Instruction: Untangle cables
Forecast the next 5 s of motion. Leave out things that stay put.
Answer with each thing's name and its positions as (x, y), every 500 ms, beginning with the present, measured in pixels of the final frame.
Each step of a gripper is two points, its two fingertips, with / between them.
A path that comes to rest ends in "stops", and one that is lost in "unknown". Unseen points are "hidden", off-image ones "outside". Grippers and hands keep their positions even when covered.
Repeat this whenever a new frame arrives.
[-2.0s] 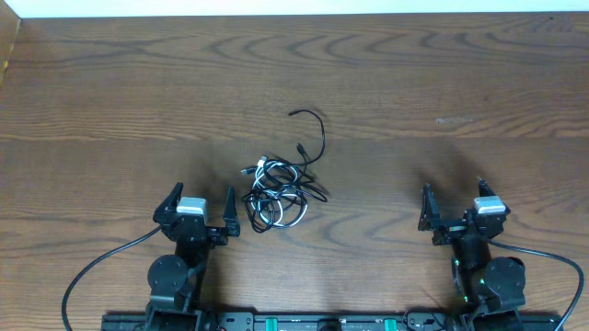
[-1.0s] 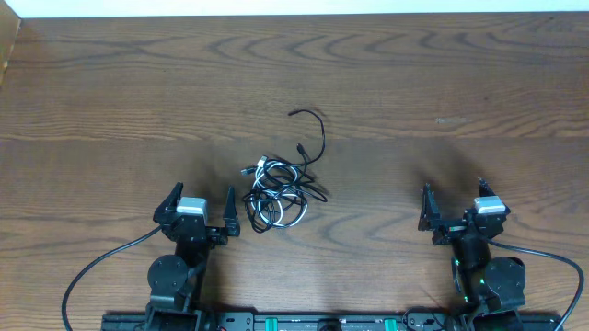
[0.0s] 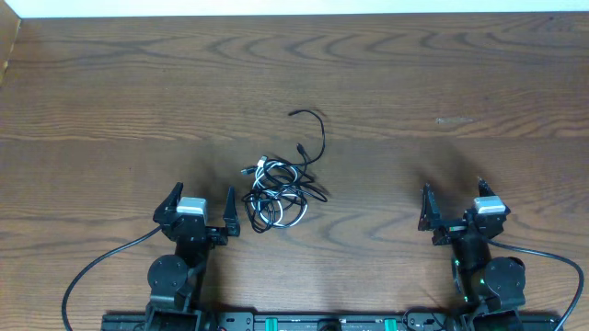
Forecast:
robot's left gripper: (183, 185)/(231, 190) (183, 185)/(231, 190) (183, 185)/(231, 190) (181, 181)/(229, 186) (155, 171)/(212, 175) (129, 163)/(195, 169) (174, 153)/(231, 162) (228, 153)/(230, 153) (237, 153)/(239, 153) (234, 167)/(236, 167) (236, 170)/(238, 170)

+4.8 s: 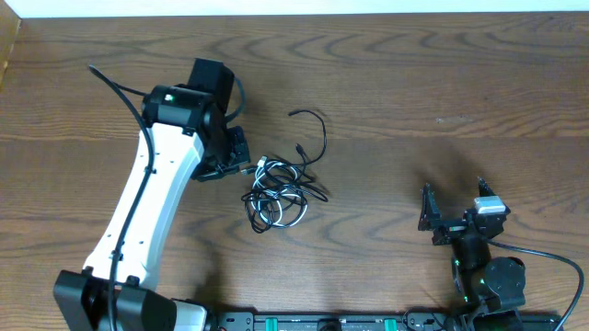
robot's left gripper: (231, 169)/(233, 168) (244, 173)/(246, 172) (241, 176)/(244, 175) (230, 185)/(258, 179) (229, 184)/(263, 175) (230, 181)/(265, 172) (229, 181)/(264, 172) (224, 180)/(259, 172) stops

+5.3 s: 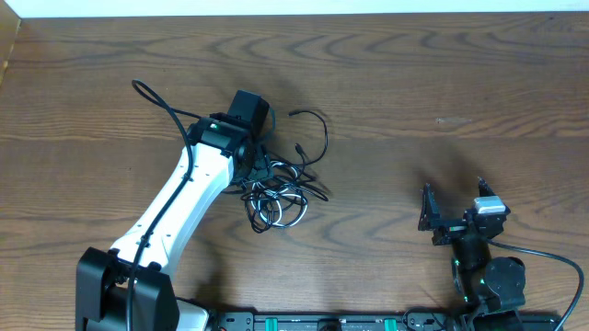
robot's left gripper: (223, 180)/(258, 171) (223, 179)/(258, 171) (223, 179)/(258, 171) (223, 179)/(258, 171) (224, 179)/(258, 171) (224, 177)/(259, 168) (226, 174)/(260, 165) (227, 171)/(261, 163) (245, 177)/(250, 176) (236, 170)/(261, 164) (252, 174)/(276, 166)

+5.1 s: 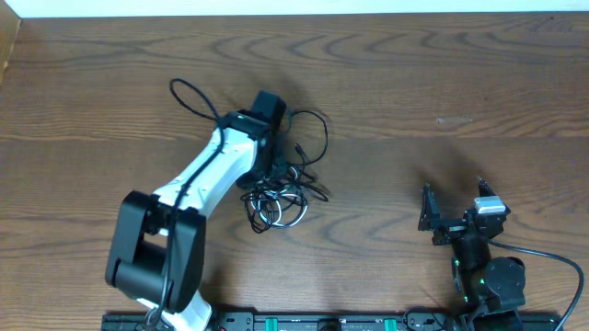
black cable: (285, 182) (277, 187) (249, 186) (244, 186) (252, 187) (261, 188) stops
white cable: (279, 194) (274, 200) (255, 196) (250, 198) (251, 200) stops
robot's left gripper: (256, 181)/(274, 175) (260, 186)/(262, 186) (237, 151)/(238, 151) (231, 162)/(233, 161) (236, 173)/(238, 172) (262, 185)/(263, 184) (251, 195)/(281, 183) (248, 195)/(287, 179) stops

